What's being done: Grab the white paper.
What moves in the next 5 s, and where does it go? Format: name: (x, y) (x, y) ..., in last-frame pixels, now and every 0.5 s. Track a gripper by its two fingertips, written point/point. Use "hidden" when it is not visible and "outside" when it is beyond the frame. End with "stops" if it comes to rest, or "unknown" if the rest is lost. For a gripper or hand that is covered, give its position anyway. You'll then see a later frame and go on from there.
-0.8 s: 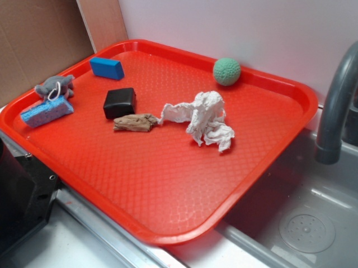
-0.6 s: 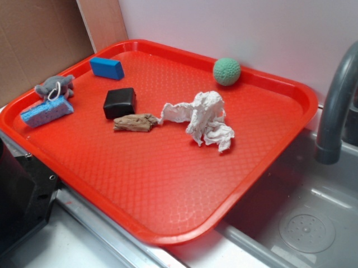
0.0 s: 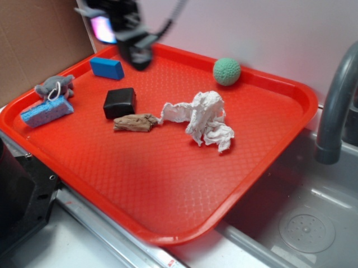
crumpled white paper: (201, 120) (201, 121) (199, 127) (176, 121) (130, 100) (139, 82) (155, 119) (162, 140) (163, 144) (148, 123) (122, 84)
brown piece of wood: (135, 123) (135, 123) (135, 123) (126, 123) (123, 123) (123, 123) (123, 123) (123, 123) (123, 123) (121, 123) (119, 123)
robot's right gripper: (113, 47)/(139, 64) (219, 85)/(235, 109) (212, 120)/(219, 152) (175, 112)/(181, 126) (111, 73)/(117, 79) (107, 34)/(114, 41) (136, 78)/(149, 99) (150, 119)/(159, 142) (165, 142)/(168, 168) (167, 145)/(171, 159) (138, 107)/(142, 112)

